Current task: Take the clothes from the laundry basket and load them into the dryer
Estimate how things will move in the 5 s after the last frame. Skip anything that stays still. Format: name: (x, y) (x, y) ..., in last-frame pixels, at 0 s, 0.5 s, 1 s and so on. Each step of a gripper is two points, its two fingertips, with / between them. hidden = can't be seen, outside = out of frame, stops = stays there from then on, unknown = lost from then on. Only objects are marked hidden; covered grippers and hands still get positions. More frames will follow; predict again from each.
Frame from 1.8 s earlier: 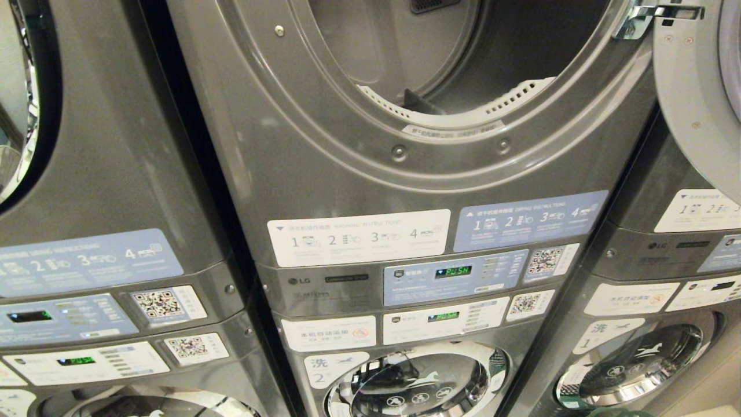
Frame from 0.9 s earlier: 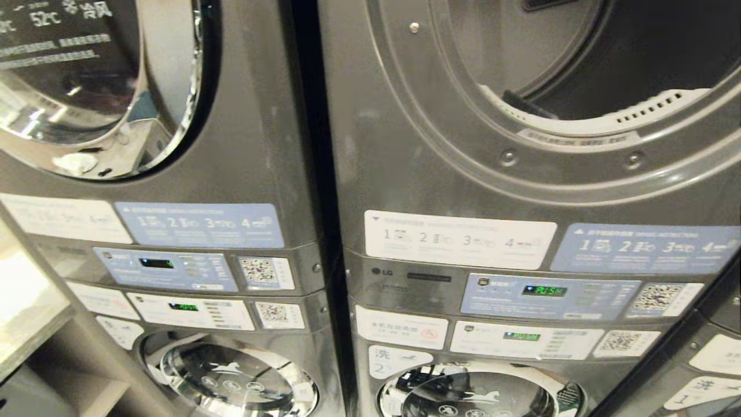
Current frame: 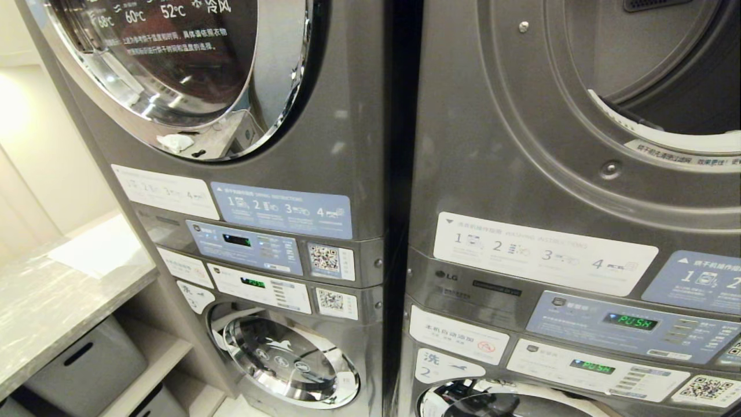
faded grey jeans: hidden (674, 328) (655, 83) (652, 73) (649, 80) (648, 83) (654, 82) (655, 115) (655, 123) stops
right gripper: outside outside outside outside (654, 23)/(666, 16) (655, 17)/(666, 10) (673, 18)/(682, 9) (672, 24)/(694, 5) outside outside outside

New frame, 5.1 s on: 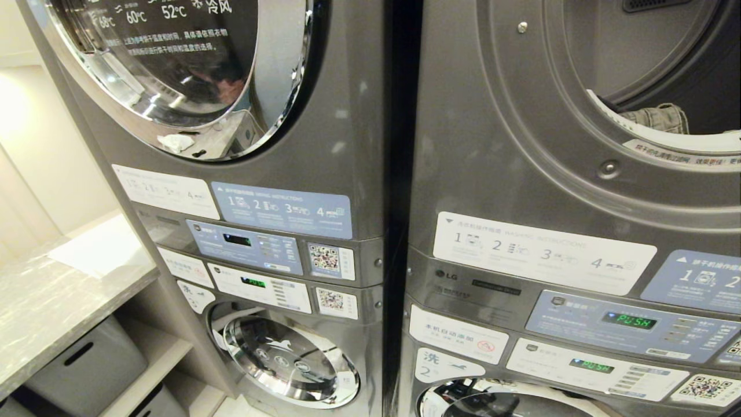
faded grey jeans: (655, 123) (655, 123) (655, 123) (654, 122) (628, 114) (577, 108) (473, 102) (386, 100) (352, 101) (327, 102) (288, 102)

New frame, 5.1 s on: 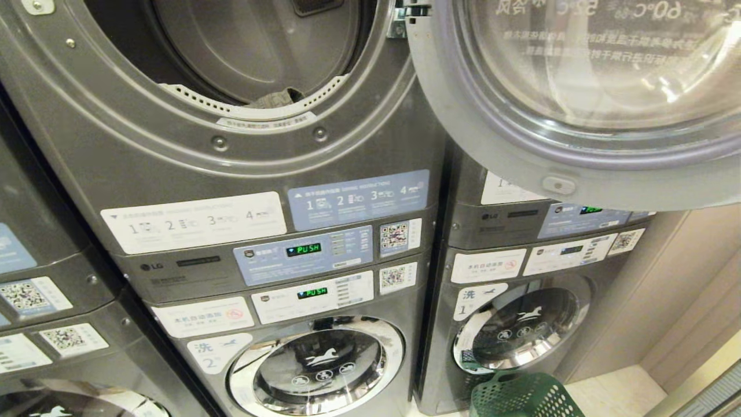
faded grey jeans: (276, 102) (237, 103) (242, 112) (254, 131) (267, 152) stops

